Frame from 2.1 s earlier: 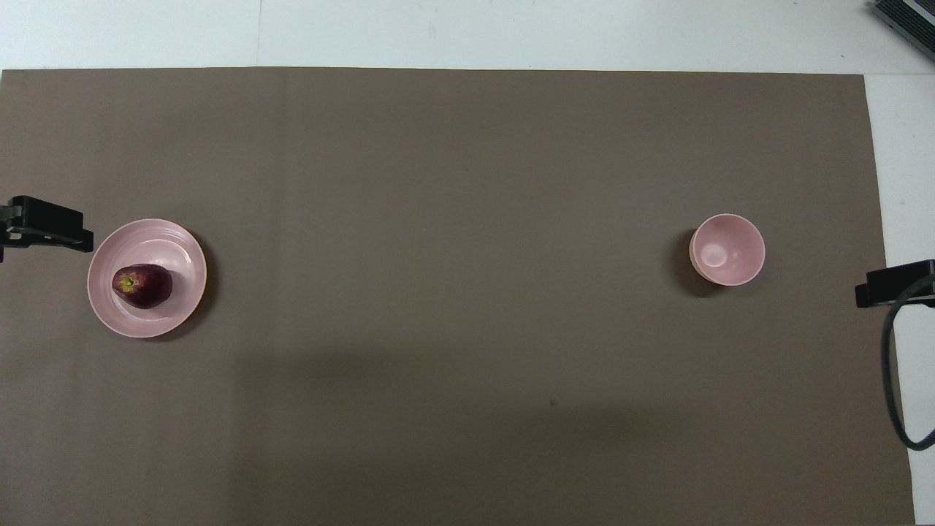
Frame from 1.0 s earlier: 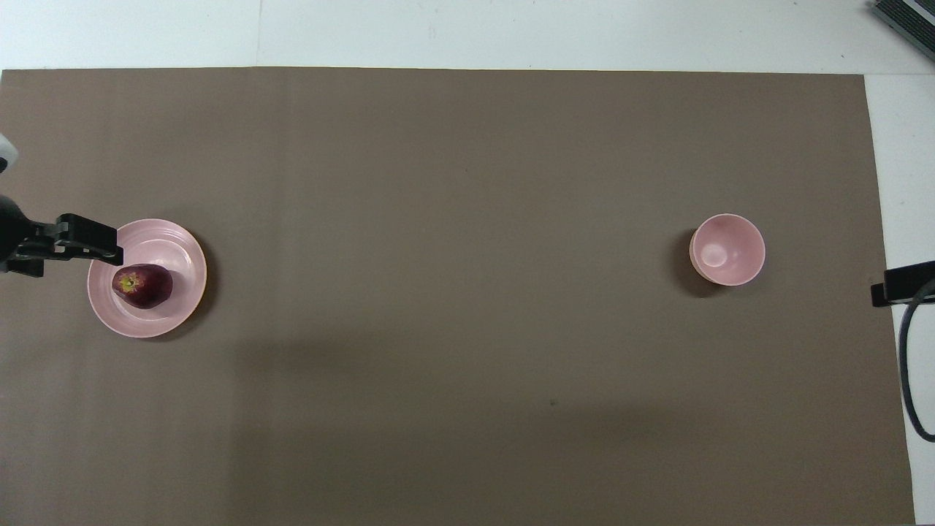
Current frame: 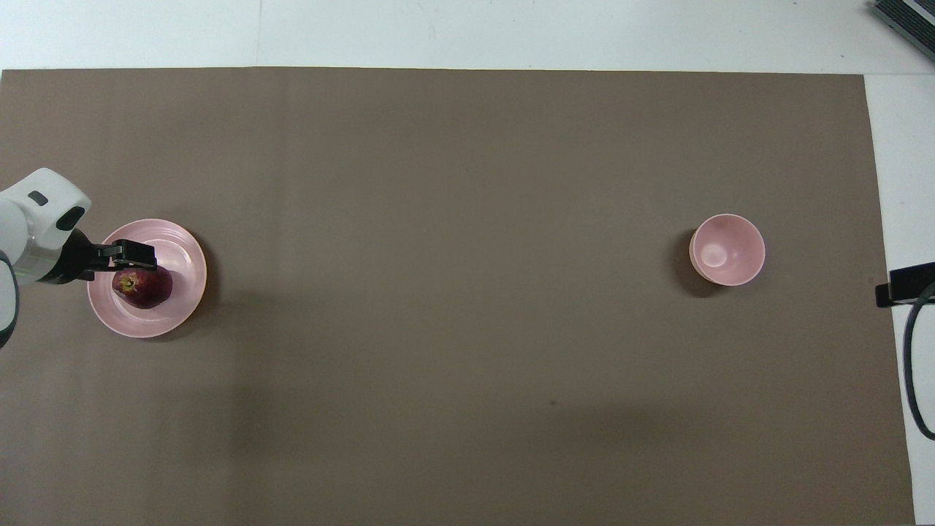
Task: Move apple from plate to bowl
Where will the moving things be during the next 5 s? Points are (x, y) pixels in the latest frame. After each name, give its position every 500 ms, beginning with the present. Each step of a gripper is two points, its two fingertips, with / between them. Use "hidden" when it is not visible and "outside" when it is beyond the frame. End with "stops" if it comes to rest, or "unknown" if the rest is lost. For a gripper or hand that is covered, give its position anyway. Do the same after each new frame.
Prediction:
dark red apple: (142, 285) (142, 285) (142, 285) (143, 285) (145, 288) (150, 288) (191, 295) (283, 303) (360, 304) (397, 300) (478, 303)
robot's left gripper: (149, 264)/(90, 272) (162, 276)/(109, 284) (167, 275)/(114, 282) (163, 274)/(120, 280) (163, 275)/(121, 281) (169, 282)/(127, 286) (204, 278)/(162, 282) (304, 287)/(266, 310) (371, 284)/(342, 323) (403, 269)/(385, 320) (476, 275)/(468, 331)
robot's right gripper: outside/(885, 297) outside/(885, 297) outside/(885, 297) outside/(885, 297) outside/(885, 297) outside/(881, 299) outside/(870, 317) (857, 299)/(813, 316) (769, 301)/(750, 326) (730, 311)/(726, 331) (700, 319)/(706, 337)

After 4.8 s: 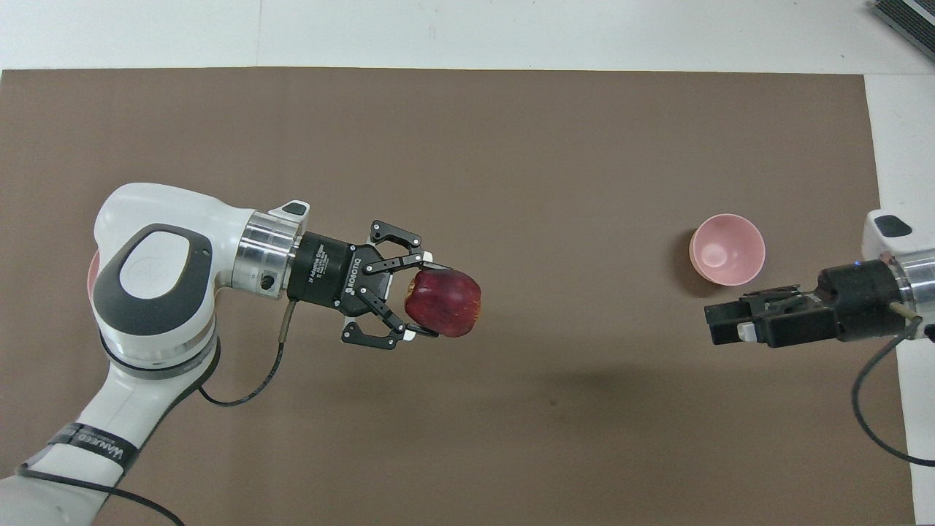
dark red apple: (443, 302) (554, 305) (615, 340) (637, 344) (659, 346) (670, 355) (679, 364) (679, 362) (687, 359) (714, 331) (741, 281)
robot's left gripper: (447, 274)/(434, 329) (549, 277)/(554, 333) (605, 310)/(614, 368) (627, 312)/(638, 372) (649, 314)/(662, 374) (665, 328)/(678, 389) (669, 331)/(682, 393) (660, 319)/(677, 399) (576, 255)/(598, 324) (548, 243)/(565, 311) (500, 241)/(508, 305)
robot's right gripper: (705, 316)/(709, 334) (688, 324)/(692, 344) (674, 329)/(671, 339) (664, 345)/(658, 346) (663, 350)/(657, 352) (662, 352)/(656, 354) (664, 355)/(659, 357) (663, 360)/(659, 363) (677, 356)/(668, 360) (705, 326)/(687, 331) (739, 278)/(712, 285)

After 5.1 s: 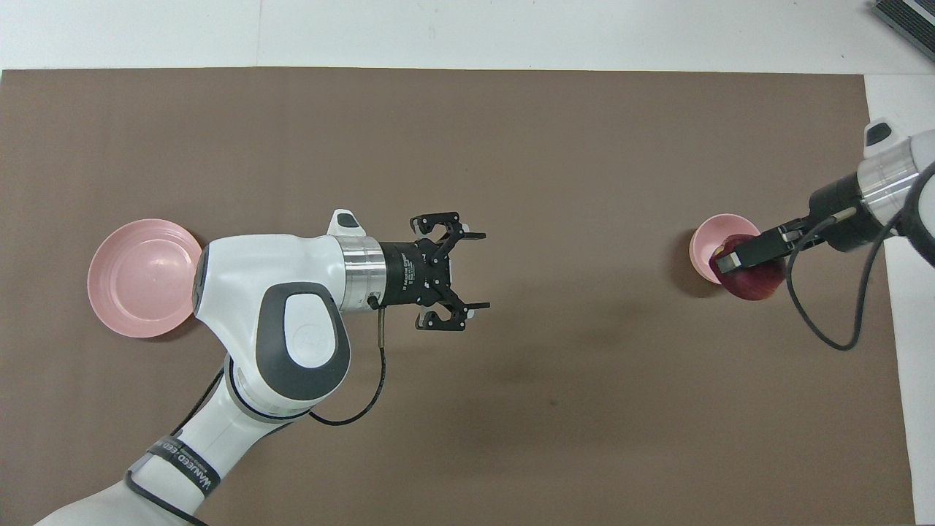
dark red apple: (748, 267) (747, 223) (738, 232) (734, 245) (731, 248) (725, 252) stops
robot's left gripper: (483, 237)/(487, 300) (428, 252)/(412, 309) (347, 264)/(313, 310) (286, 267)/(242, 298) (244, 258)/(189, 273) (197, 239)/(133, 244) (146, 244)/(70, 246) (119, 241)/(36, 243) (113, 244)/(29, 246) (113, 252)/(28, 253) (95, 252)/(9, 256)
robot's right gripper: (752, 258)/(721, 268) (755, 204)/(719, 228) (745, 212)/(714, 240) (745, 227)/(716, 255) (740, 230)/(712, 257) (738, 232)/(710, 259) (738, 231)/(708, 260) (746, 224)/(710, 257) (786, 217)/(730, 233) (782, 239)/(716, 242) (891, 273)/(808, 273)

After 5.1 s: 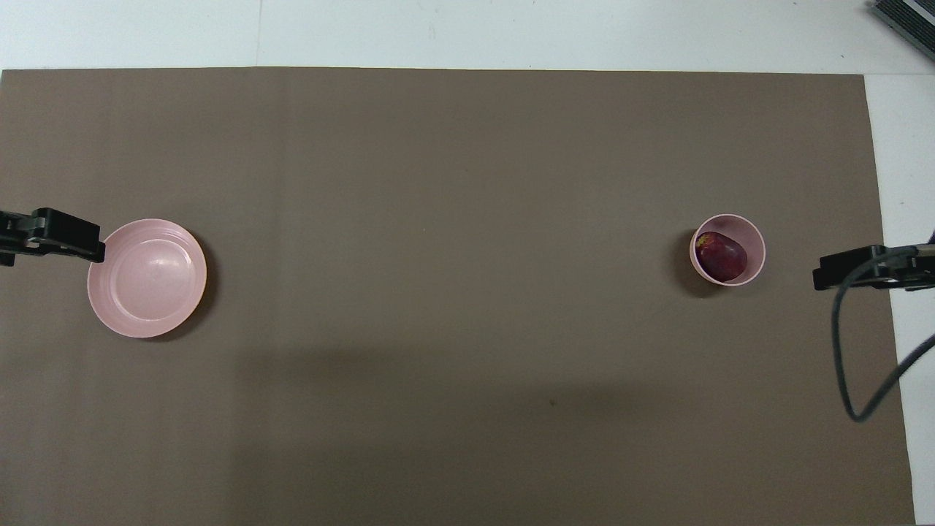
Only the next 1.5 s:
robot's right gripper: (906, 280)/(821, 280) outside/(853, 295) outside/(859, 291) outside/(863, 297)

